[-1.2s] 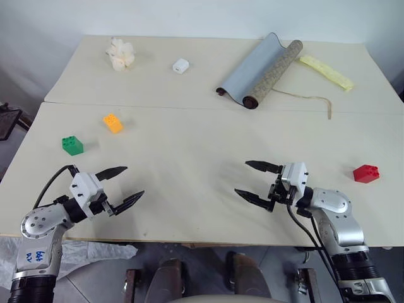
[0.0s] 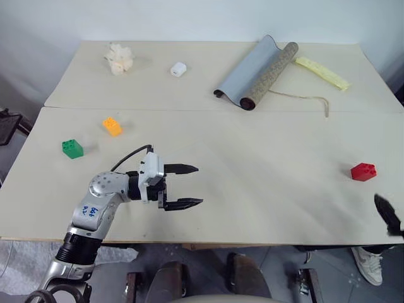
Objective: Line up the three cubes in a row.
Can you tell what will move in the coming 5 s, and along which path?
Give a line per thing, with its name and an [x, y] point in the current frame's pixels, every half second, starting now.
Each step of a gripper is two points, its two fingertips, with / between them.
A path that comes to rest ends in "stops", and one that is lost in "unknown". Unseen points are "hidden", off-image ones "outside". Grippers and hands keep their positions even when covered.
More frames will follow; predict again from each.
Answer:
red toy cube: [364, 172] [375, 178] [353, 172] [311, 166] [265, 162] [237, 159] [240, 159] [241, 160] stops
green toy cube: [73, 149] [81, 144] [78, 146] [74, 147] [71, 148] [69, 148] [73, 146] [74, 146] [77, 144] [92, 145] [142, 151]
yellow toy cube: [112, 126] [121, 123] [117, 124] [114, 125] [111, 125] [109, 125] [113, 124] [115, 123] [114, 124] [114, 124] [117, 123]
left gripper: [199, 169]/[203, 200] [200, 170]/[206, 202] [197, 169]/[204, 201] [183, 170]/[192, 200] [167, 171]/[178, 199] [120, 181]/[140, 199] [48, 195]/[81, 196] [41, 167]/[72, 160] [61, 148]/[83, 141] [83, 148]/[102, 147] [136, 150]/[147, 156]
right gripper: [375, 194]/[377, 203] [374, 173]/[361, 174] [356, 169]/[339, 171] [311, 161]/[302, 171] [261, 154]/[259, 172] [243, 143]/[241, 169] [257, 143]/[250, 171] [247, 141]/[243, 171] [240, 143]/[236, 173] [246, 151]/[240, 181] [268, 160]/[258, 187]

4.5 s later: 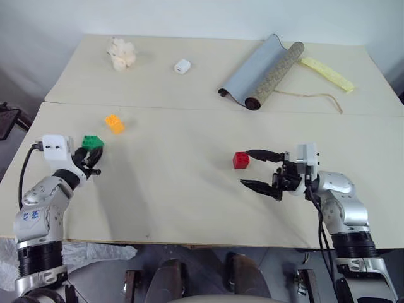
green toy cube: [92, 145] [142, 151] [191, 158] [200, 159] stops
yellow toy cube: [114, 124] [117, 123] [121, 121] [120, 122] [118, 122] [120, 122] [120, 122] [117, 122] hidden [128, 133] [150, 152]
left gripper: [83, 148]/[102, 147] [136, 150]/[147, 156] [188, 153]/[192, 165] [160, 161]/[171, 172] [95, 173]/[119, 181] [66, 164]/[97, 165] [88, 132]/[117, 129] [107, 125]/[130, 124] [109, 125]/[124, 123] [123, 133]/[133, 135] [149, 145]/[153, 159]
right gripper: [246, 151]/[240, 181] [268, 160]/[258, 187] [290, 168]/[277, 194] [279, 163]/[266, 190] [252, 151]/[243, 180] [239, 148]/[231, 177] [237, 149]/[230, 178] [237, 151]/[230, 180] [237, 151]/[229, 180] [245, 155]/[237, 183] [260, 161]/[251, 190]

